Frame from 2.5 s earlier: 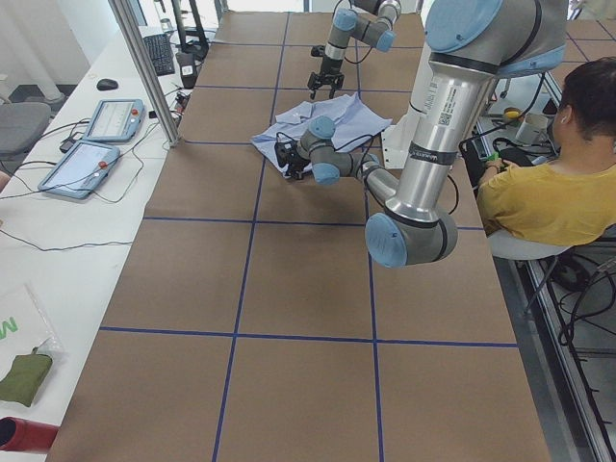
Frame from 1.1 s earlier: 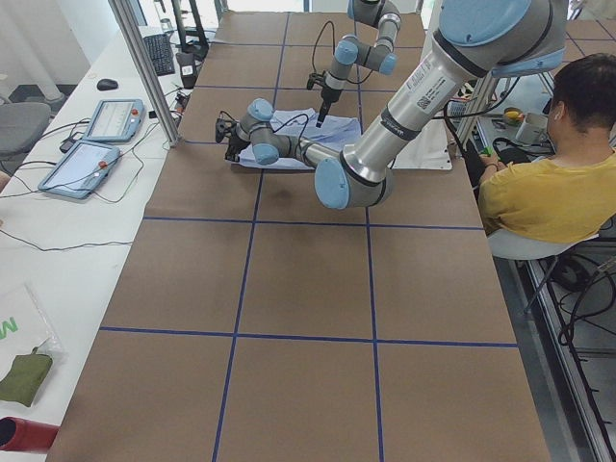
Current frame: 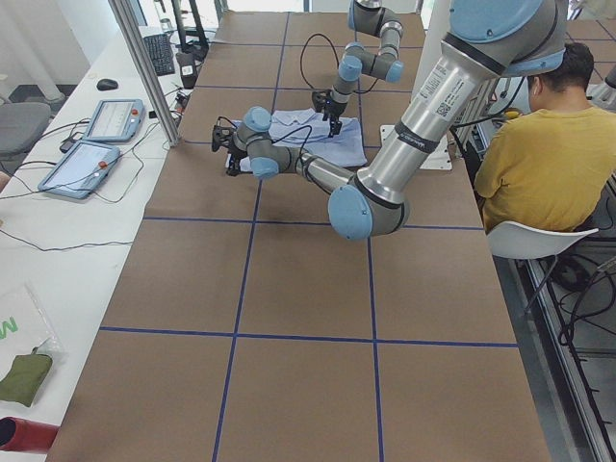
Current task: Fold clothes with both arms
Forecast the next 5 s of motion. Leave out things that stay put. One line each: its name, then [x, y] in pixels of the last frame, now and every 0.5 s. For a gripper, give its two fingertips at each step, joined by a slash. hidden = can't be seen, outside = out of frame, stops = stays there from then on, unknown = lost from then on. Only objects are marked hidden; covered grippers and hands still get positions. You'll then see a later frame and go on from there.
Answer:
robot's right gripper: [330, 137]/[325, 122] [333, 133]/[327, 118] [336, 116]/[331, 101] [341, 109]/[338, 94] [332, 119]/[328, 103] [323, 130]/[317, 114] [320, 135]/[315, 122] [321, 138]/[317, 129] [318, 131]/[318, 130] [322, 116]/[322, 116] [324, 117]/[323, 106]

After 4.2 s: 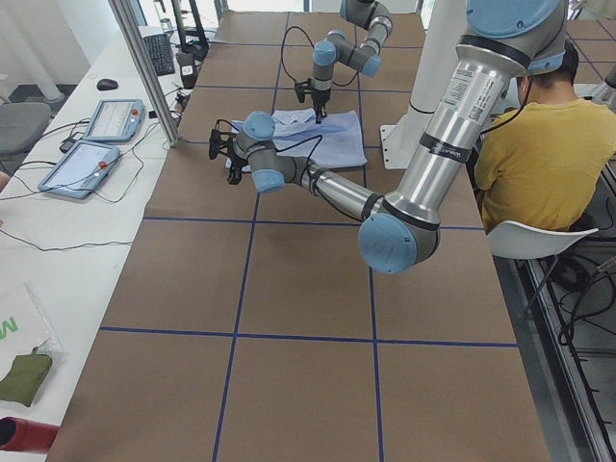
robot's right gripper: [319, 124]/[318, 124] [324, 117]/[323, 114] [324, 115]/[323, 103] [324, 108]/[323, 96] [321, 103]/[320, 91] [305, 115]/[305, 103] [295, 126]/[293, 111] [297, 130]/[293, 115] [297, 127]/[292, 112] [295, 115]/[290, 100] [298, 108]/[295, 93]

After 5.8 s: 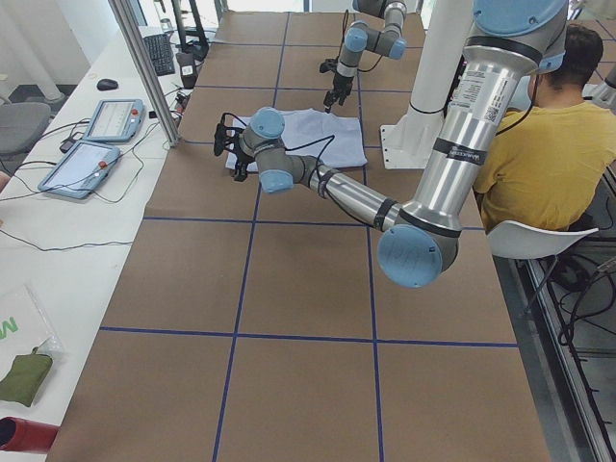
robot's left gripper: [235, 176]/[238, 154] [236, 177]/[239, 155] [238, 175]/[240, 153] [238, 174]/[240, 152] [239, 171]/[241, 148] [252, 161]/[251, 138] [281, 155]/[276, 132] [332, 161]/[323, 142] [351, 167]/[342, 151] [360, 166]/[351, 153] [367, 166]/[359, 155]
robot's right gripper: [328, 113]/[341, 107] [341, 120]/[355, 115] [345, 122]/[357, 117] [348, 122]/[355, 120] [352, 120]/[352, 120] [352, 118]/[352, 118] stops

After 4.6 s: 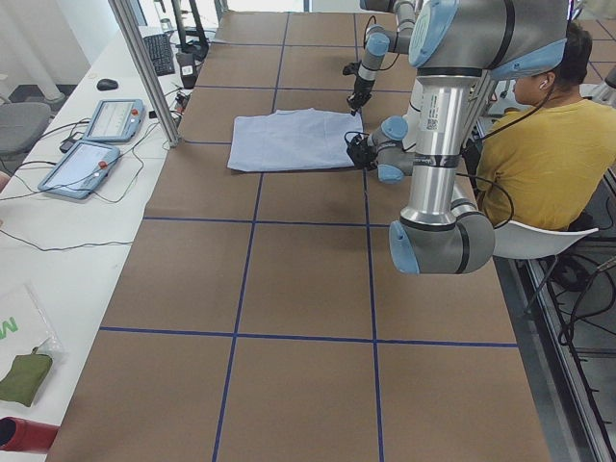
light blue shirt: [295, 141] [295, 140] [295, 140] [295, 140] [294, 138] [294, 137] [292, 138] [287, 140] [282, 141] [279, 140] [276, 140]
robot's left gripper: [361, 166]/[352, 153] [368, 166]/[361, 156] [370, 164]/[367, 160] [368, 149]/[368, 149] [370, 118]/[370, 118] [336, 112]/[336, 111] [302, 115]/[302, 115] [277, 130]/[277, 130] [255, 146]/[254, 146] [244, 164]/[241, 159] [238, 173]/[230, 153]
robot's right gripper: [353, 116]/[354, 116] [353, 115]/[354, 115] [353, 115]/[354, 115] [354, 113]/[354, 113] [358, 90]/[358, 90] [327, 77]/[328, 77] [292, 78]/[293, 78] [269, 91]/[270, 91] [254, 106]/[254, 106] [240, 113]/[249, 112] [227, 99]/[244, 95]

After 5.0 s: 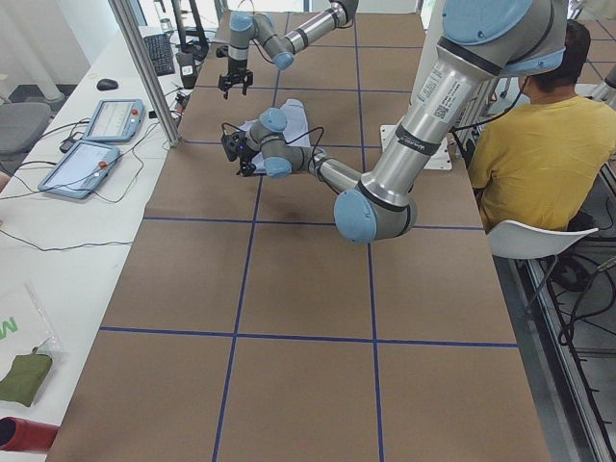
robot's left gripper: [238, 173]/[230, 153] [242, 186]/[242, 164] [244, 217]/[254, 195] [241, 260]/[259, 238] [244, 286]/[263, 261] [244, 295]/[261, 267] [257, 303]/[274, 274] [252, 314]/[270, 285] [250, 319]/[265, 289] [248, 316]/[264, 286] [245, 311]/[262, 281]
robot's right gripper: [227, 99]/[244, 95] [236, 80]/[248, 73] [250, 51]/[255, 44] [264, 24]/[266, 17] [274, 8]/[275, 1] [281, 9]/[282, 1] [286, 11]/[287, 3] stops

